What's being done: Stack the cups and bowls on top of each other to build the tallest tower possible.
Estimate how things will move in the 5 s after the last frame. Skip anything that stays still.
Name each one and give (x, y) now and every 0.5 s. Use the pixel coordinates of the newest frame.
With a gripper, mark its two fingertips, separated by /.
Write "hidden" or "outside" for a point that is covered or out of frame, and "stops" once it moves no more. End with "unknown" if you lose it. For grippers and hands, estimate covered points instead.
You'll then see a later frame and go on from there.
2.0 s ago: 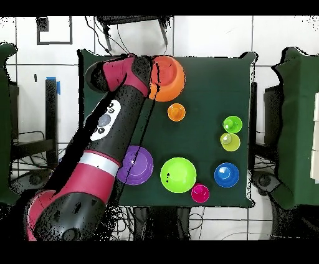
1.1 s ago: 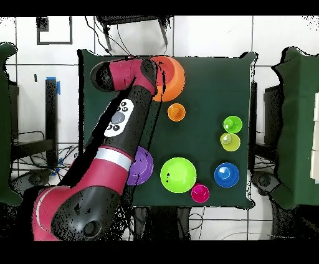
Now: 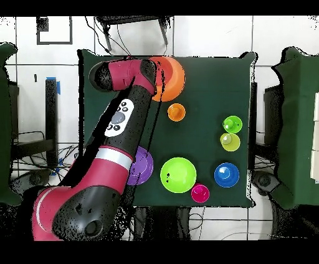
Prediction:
gripper: (148, 63)/(148, 63) (147, 62)/(147, 62) (149, 61)/(149, 61) (151, 61)/(151, 61) (154, 61)/(154, 61) (154, 61)/(154, 61) (152, 59)/(155, 61) (149, 56)/(158, 61) (148, 52)/(157, 58) (144, 53)/(152, 59) (144, 60)/(152, 67)

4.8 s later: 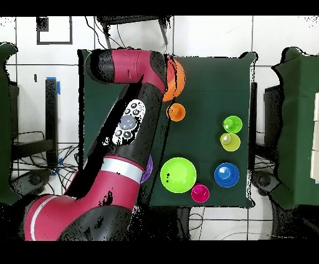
gripper: (143, 56)/(152, 62) (148, 65)/(156, 72) (167, 80)/(174, 88) (182, 105)/(189, 114) (179, 129)/(185, 137) (174, 136)/(181, 144) (176, 142)/(182, 150) (175, 143)/(181, 150) (175, 141)/(182, 148) (174, 142)/(181, 149) (172, 151)/(178, 159)

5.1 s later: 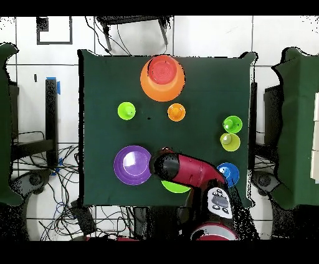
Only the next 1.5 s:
gripper: (171, 155)/(177, 162) (169, 160)/(175, 167) (169, 163)/(175, 170) (170, 166)/(176, 172)

